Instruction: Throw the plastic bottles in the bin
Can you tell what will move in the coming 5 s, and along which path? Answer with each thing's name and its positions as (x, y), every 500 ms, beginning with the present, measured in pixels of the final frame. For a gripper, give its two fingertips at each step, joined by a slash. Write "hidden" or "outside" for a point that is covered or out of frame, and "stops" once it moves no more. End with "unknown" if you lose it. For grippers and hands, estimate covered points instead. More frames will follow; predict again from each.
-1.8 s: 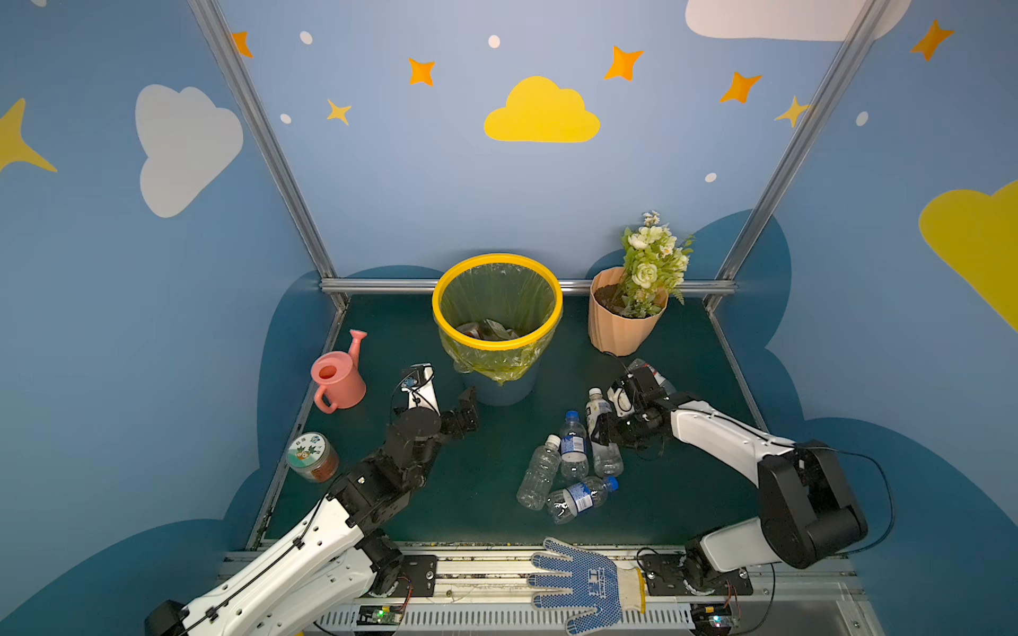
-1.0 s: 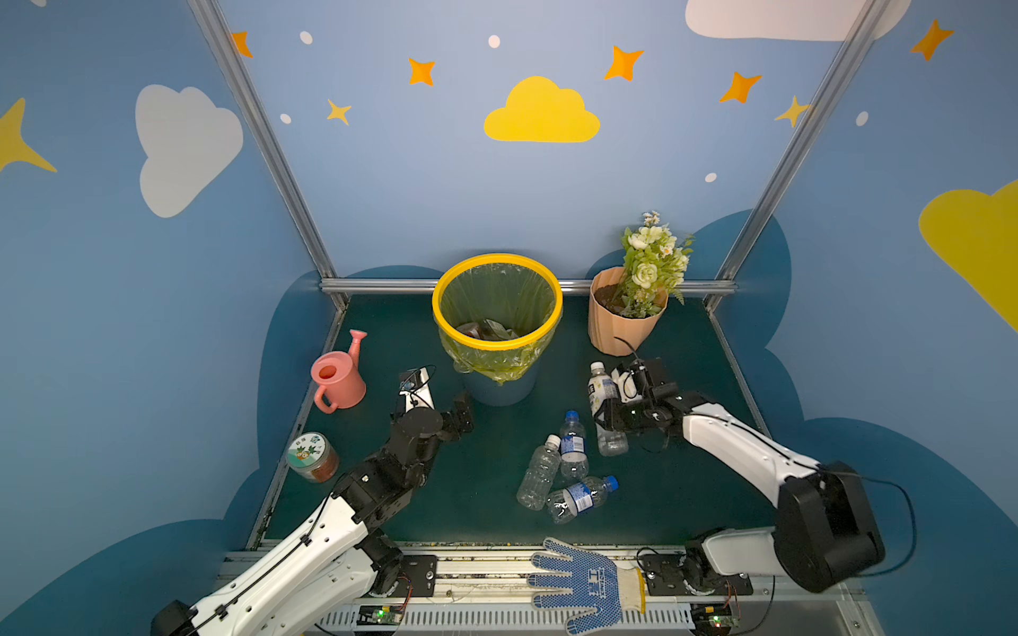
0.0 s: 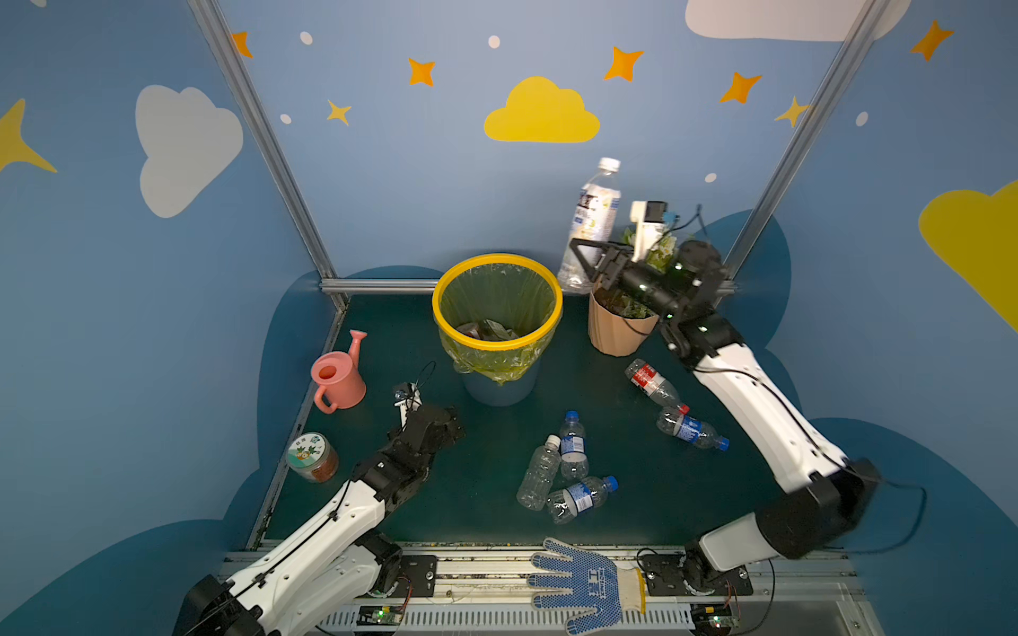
white-capped bottle with white label: (590, 226) (536, 288) (504, 326) stops
clear unlabelled bottle: (539, 474) (539, 474) (539, 474) (539, 474) (539, 474) (539, 473) (539, 471) (535, 460) (518, 374) (483, 285) (495, 289)
left gripper: (391, 417)/(455, 407) (395, 415)/(459, 408) (426, 413)/(486, 417) (501, 424)/(545, 451) (521, 439)/(557, 467) (523, 454)/(556, 479) (523, 461)/(552, 481) (521, 455)/(544, 475) (489, 385)/(528, 400) (452, 300)/(500, 303) (414, 317)/(490, 311)
right gripper: (571, 243)/(608, 248) (603, 269)/(641, 266) (623, 327)/(658, 319) (629, 399)/(656, 386) (637, 402)/(660, 388) stops

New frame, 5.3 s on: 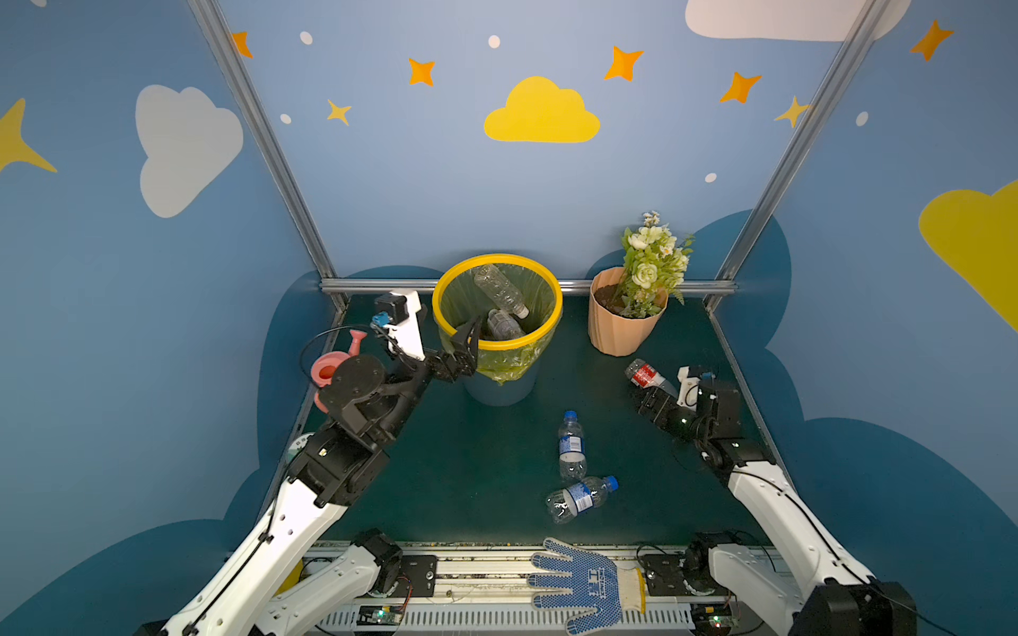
blue-capped water bottle: (571, 447) (573, 447) (573, 447) (569, 446) (566, 441) (580, 413) (624, 331) (602, 279) (494, 313) (490, 324) (490, 324)
left gripper: (393, 326)/(485, 315) (401, 365)/(478, 362) (400, 396)/(468, 391) (398, 413)/(460, 404) (392, 416)/(453, 405) (387, 419)/(449, 406) (385, 422)/(445, 408) (383, 426)/(444, 412) (385, 426)/(449, 416) (440, 428)/(495, 438) (537, 451)/(565, 482)
right gripper: (638, 404)/(662, 388) (594, 407)/(621, 394) (568, 429)/(595, 416) (559, 440)/(586, 433) (555, 438)/(581, 432) (569, 413)/(594, 406) (611, 335)/(642, 334) (601, 275)/(633, 279) (560, 295)/(587, 293) (638, 336)/(668, 332) (669, 388)/(693, 375)

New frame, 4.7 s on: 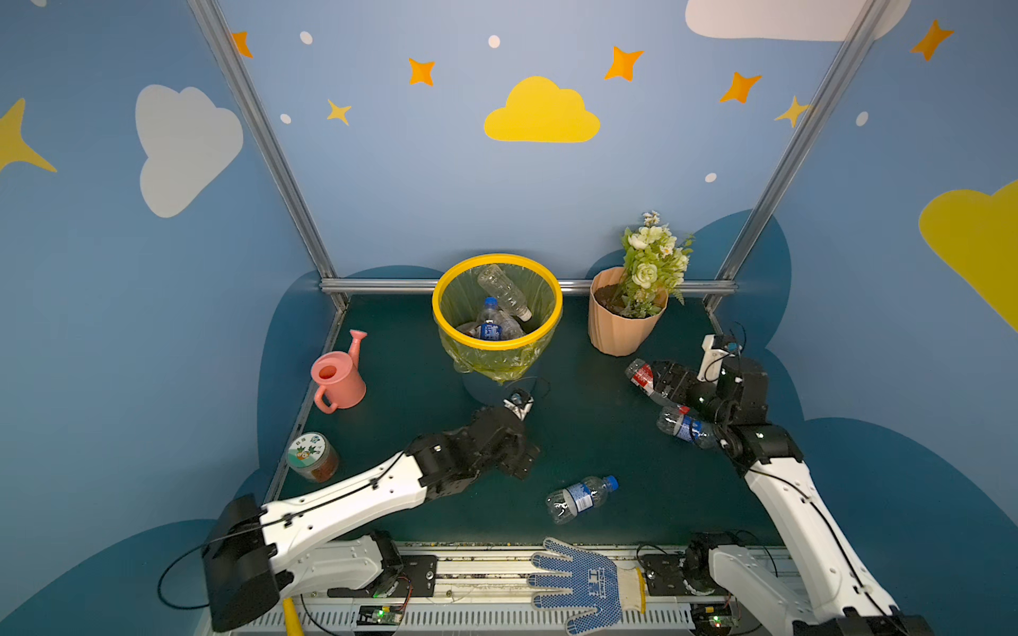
blue-capped water bottle: (581, 498) (581, 498) hidden hidden (574, 423) (575, 422) (576, 421) (575, 427) (590, 409) (630, 346) (587, 285)
left gripper: (491, 436)/(534, 461) (568, 461)/(585, 496) (579, 471)/(588, 512) (571, 458)/(580, 499) (559, 446)/(572, 489) (534, 437)/(560, 476) (476, 431)/(525, 452) (434, 421)/(498, 430) (402, 421)/(472, 418) (382, 428)/(450, 415) (376, 432)/(443, 415)
right gripper: (651, 370)/(678, 364) (681, 399)/(703, 382) (685, 403)/(707, 385) (679, 402)/(702, 386) (633, 390)/(659, 380) (593, 397)/(619, 384) (565, 422)/(587, 404) (563, 435)/(582, 416) (580, 417)/(601, 400) (617, 348)/(646, 348) (572, 278)/(606, 282)

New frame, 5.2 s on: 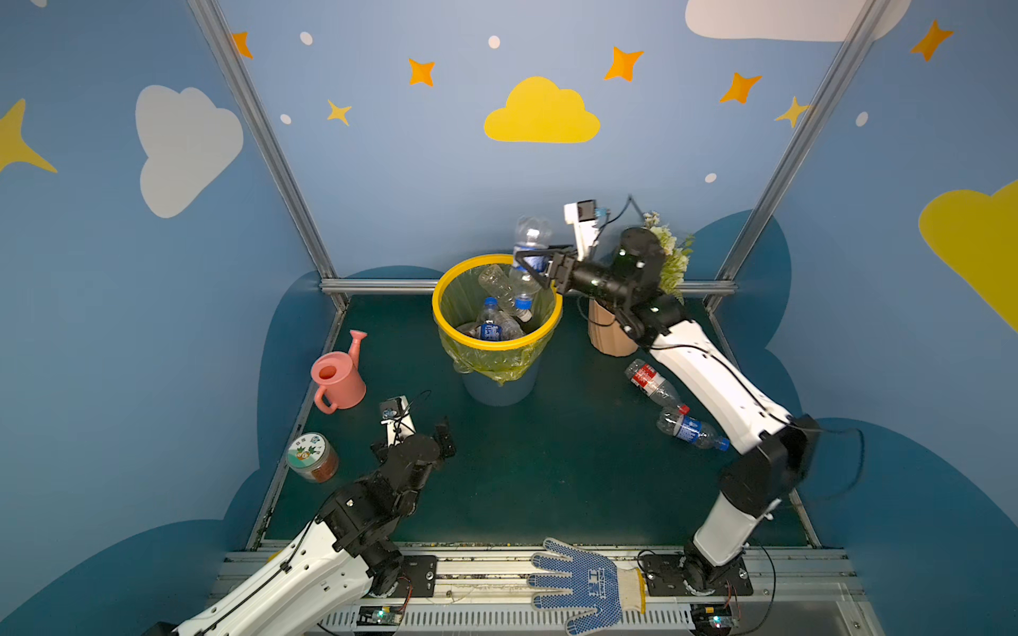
blue-capped water bottle: (530, 264) (474, 323) stops
red-label cola bottle: (655, 385) (655, 385) (655, 385) (655, 385) (655, 385) (653, 385) (647, 386) (642, 379) (639, 363) (665, 313) (611, 293)
left gripper: (377, 432)/(444, 417) (390, 424)/(460, 415) (409, 417)/(477, 417) (414, 413)/(482, 417) (408, 418)/(476, 421) (403, 422)/(471, 422) (400, 424)/(469, 421) (398, 425)/(468, 421) (396, 425)/(467, 421) (391, 427)/(463, 418) (389, 428)/(459, 417)
right gripper: (515, 254)/(549, 253) (565, 279)/(597, 272) (652, 353)/(676, 345) (643, 378)/(666, 361) (639, 387)/(665, 371) (639, 392)/(663, 376) (636, 392)/(658, 378) (632, 384)/(654, 372) (628, 370)/(652, 361) (646, 319)/(679, 322) (609, 293)/(641, 296)

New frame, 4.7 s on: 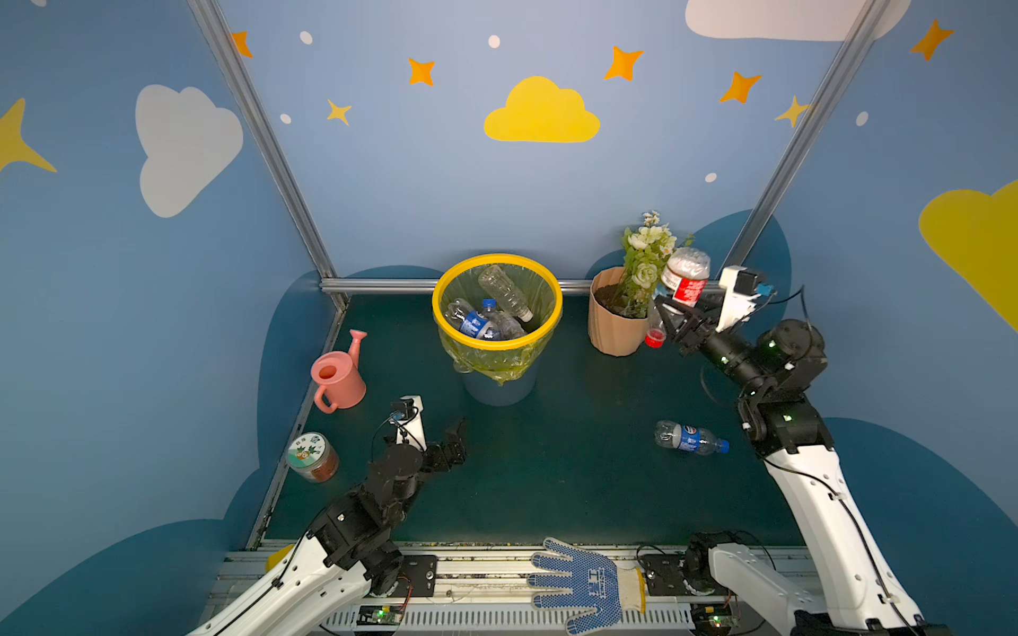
red-label cola bottle: (678, 293) (578, 293) (503, 296) (521, 303) (533, 308) stops
blue-label Pepsi bottle: (690, 439) (690, 442) (690, 446) (690, 446) (690, 445) (690, 445) (689, 439) (696, 394) (664, 291) (530, 286) (473, 294)
right gripper: (655, 297)/(692, 305) (586, 290)/(616, 291) (567, 282)/(598, 275) (664, 337)/(698, 323) (695, 432)/(708, 407) (698, 466)/(687, 424) (694, 457)/(683, 423) (701, 410)/(688, 385) (653, 288)/(674, 298) (548, 271)/(576, 273) (589, 301)/(621, 299)

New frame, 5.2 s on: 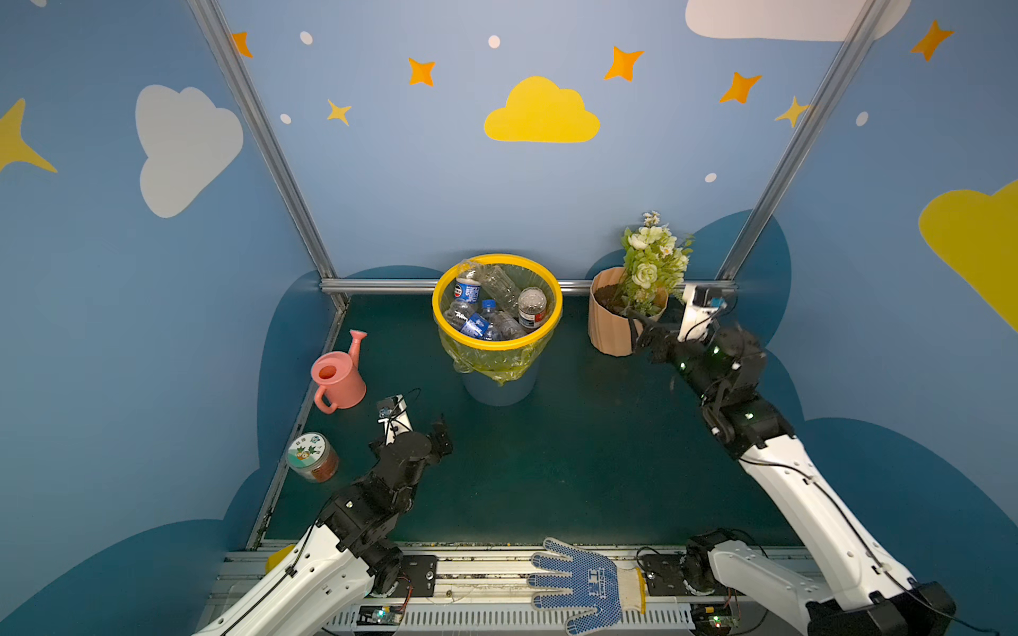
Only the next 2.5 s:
left gripper: (374, 431)/(442, 413) (352, 447)/(419, 418) (336, 446)/(400, 412) (348, 417)/(406, 397) (358, 404)/(414, 390) (363, 399)/(418, 388)
right gripper: (628, 313)/(663, 313) (644, 397)/(687, 392) (644, 386)/(690, 381) stops

